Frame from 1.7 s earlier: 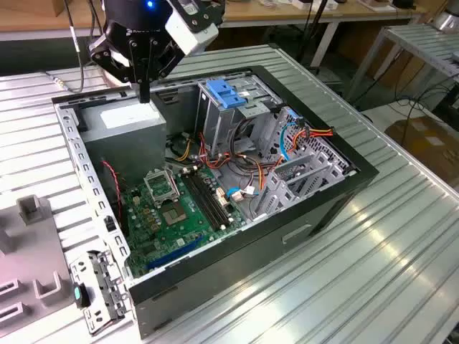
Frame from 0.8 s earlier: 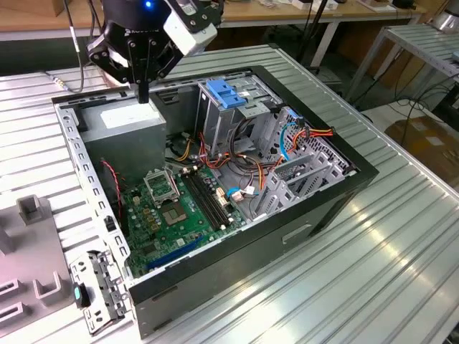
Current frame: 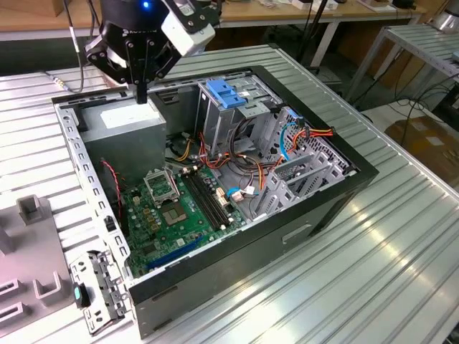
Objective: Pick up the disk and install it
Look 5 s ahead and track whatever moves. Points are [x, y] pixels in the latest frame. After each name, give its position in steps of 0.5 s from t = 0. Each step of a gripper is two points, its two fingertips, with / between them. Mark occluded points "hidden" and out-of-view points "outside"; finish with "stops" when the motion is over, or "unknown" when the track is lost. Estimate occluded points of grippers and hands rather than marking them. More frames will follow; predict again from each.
gripper: [143, 102]/[143, 102] [141, 103]/[141, 103] [140, 103]/[140, 103] [140, 103]/[139, 103] [138, 104]/[138, 104] [137, 104]/[137, 104] [136, 104]/[135, 105] [134, 105]/[133, 105] [131, 106]/[131, 106] [128, 106]/[128, 106] [124, 107]/[123, 107]

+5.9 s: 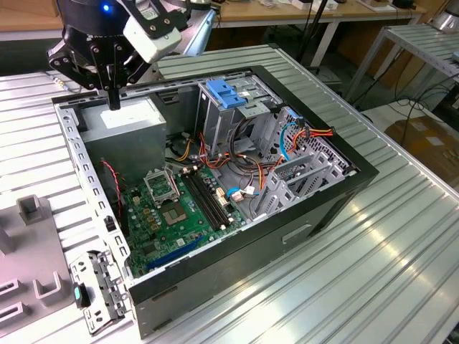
gripper: [116, 109]/[116, 109] [112, 109]/[112, 109] [108, 110]/[108, 110] [100, 112]/[100, 112] [91, 114]/[90, 114] [82, 116]/[82, 116] [75, 117]/[75, 117] [67, 119]/[67, 119] [58, 121]/[58, 121] [49, 123]/[48, 123] [40, 125]/[39, 125]

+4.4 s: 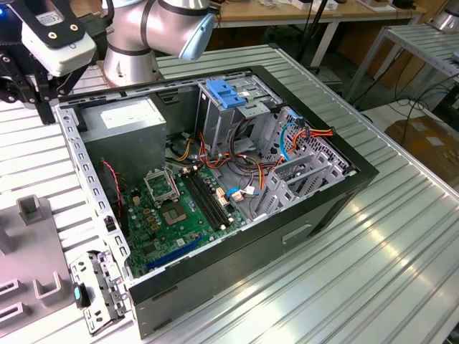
gripper: [51, 122]/[50, 123] [42, 124]/[42, 124] [31, 127]/[31, 127] [21, 129]/[21, 129] [13, 131]/[12, 131] [1, 133]/[0, 133] outside outside outside outside outside

